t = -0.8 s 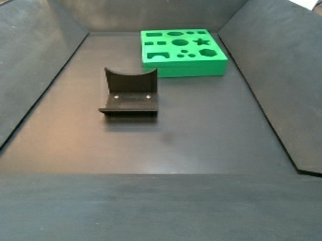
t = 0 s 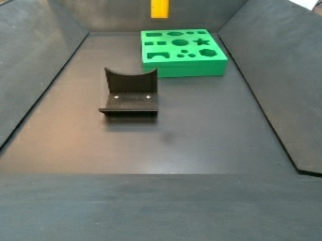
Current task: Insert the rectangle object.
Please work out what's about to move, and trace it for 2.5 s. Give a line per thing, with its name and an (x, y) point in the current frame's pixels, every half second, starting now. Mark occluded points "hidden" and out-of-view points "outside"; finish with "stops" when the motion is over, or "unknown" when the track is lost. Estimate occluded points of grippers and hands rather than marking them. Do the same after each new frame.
yellow rectangular block: (159, 7) (156, 10) (156, 14) (154, 16) stops

